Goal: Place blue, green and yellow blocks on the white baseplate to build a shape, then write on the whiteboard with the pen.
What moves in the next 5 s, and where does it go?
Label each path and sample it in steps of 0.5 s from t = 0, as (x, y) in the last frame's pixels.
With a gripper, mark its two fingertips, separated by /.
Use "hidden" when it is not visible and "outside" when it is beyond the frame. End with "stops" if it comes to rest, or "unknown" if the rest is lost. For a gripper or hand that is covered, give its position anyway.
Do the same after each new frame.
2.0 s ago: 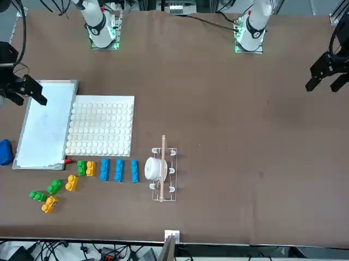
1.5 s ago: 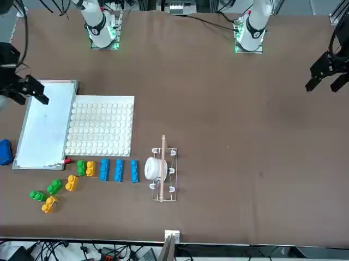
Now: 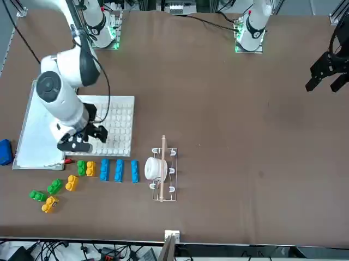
left gripper: (105, 141)/(83, 143) (113, 152)/(92, 154) (121, 163)/(101, 164) (124, 165)/(105, 167) (126, 168)/(108, 169) (127, 170)/(110, 170) (127, 171)/(111, 171) stops

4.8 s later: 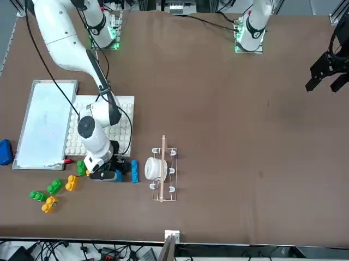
long blue block: (119, 170) (119, 170) (119, 170) (115, 171) (108, 171) (103, 161) (95, 144) (88, 128) (83, 114) (87, 110) (91, 105)
left gripper: (127, 171)/(113, 171) (124, 171)/(115, 171) (123, 171)/(116, 171) (118, 171)/(111, 171) (111, 168)/(104, 171) (106, 158)/(99, 162) (98, 141)/(91, 145) (91, 124)/(84, 129) (86, 110)/(79, 116) (89, 106)/(84, 112) (92, 101)/(88, 109)

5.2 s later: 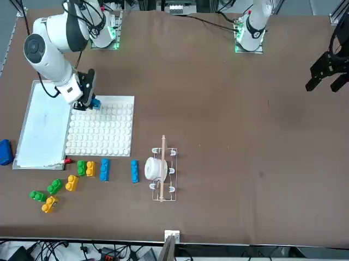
long blue block: (93, 103) (95, 102) (96, 101) (98, 96) (99, 98) (99, 101) (100, 102) (102, 101) stops
left gripper: (94, 98)/(91, 107) (95, 97)/(92, 106) (96, 95)/(94, 105) (98, 91)/(96, 101) (99, 92)/(97, 102) (99, 95)/(96, 105) (100, 96)/(98, 106) (102, 96)/(100, 105) stops

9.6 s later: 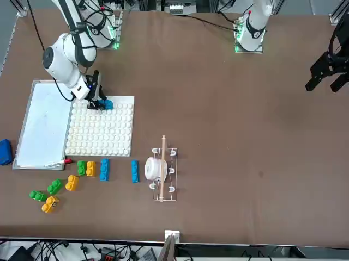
left gripper: (105, 99)/(103, 109) (105, 99)/(103, 109) (103, 98)/(100, 112) (103, 98)/(99, 114) (104, 93)/(99, 110) (105, 92)/(97, 109) (104, 96)/(95, 112) (101, 112)/(87, 124) (97, 128)/(79, 135) (93, 144)/(71, 147) (93, 155)/(72, 159)

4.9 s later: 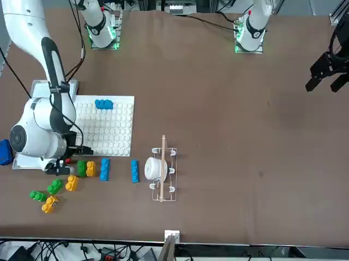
yellow block: (91, 169) (91, 169) (91, 169) (91, 169) (91, 169) (91, 169) (91, 169) (91, 169) (92, 170) (91, 170) (90, 158)
left gripper: (93, 153)/(71, 157) (95, 162)/(75, 165) (100, 165)/(81, 166) (101, 165)/(82, 167) (101, 166)/(83, 167) (100, 167)/(85, 167) (99, 167)/(85, 168) (98, 168)/(86, 168) (97, 168)/(87, 168) (95, 166)/(87, 168) (95, 154)/(86, 157)

